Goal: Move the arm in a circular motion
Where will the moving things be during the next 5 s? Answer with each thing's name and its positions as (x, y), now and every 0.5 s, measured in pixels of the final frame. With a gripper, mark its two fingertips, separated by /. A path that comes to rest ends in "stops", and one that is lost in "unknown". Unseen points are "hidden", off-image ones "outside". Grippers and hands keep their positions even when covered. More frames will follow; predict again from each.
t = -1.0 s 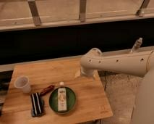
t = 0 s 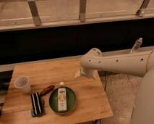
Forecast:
robot's right gripper: (76, 78)/(93, 78) (76, 78)/(93, 78) (76, 78)/(93, 78) (75, 77)/(91, 75) (66, 69)/(80, 65) (51, 67)/(65, 61) (45, 73)/(60, 65) (54, 81)/(70, 74) (70, 86)/(87, 81) (80, 81)/(96, 77) (72, 76)/(87, 70)

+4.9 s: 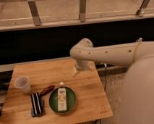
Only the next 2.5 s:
robot's right gripper: (74, 77)/(90, 71) (60, 74)/(74, 66) (45, 78)/(61, 68) (50, 83)/(67, 75) (69, 86)/(86, 80) (78, 82)/(95, 76)

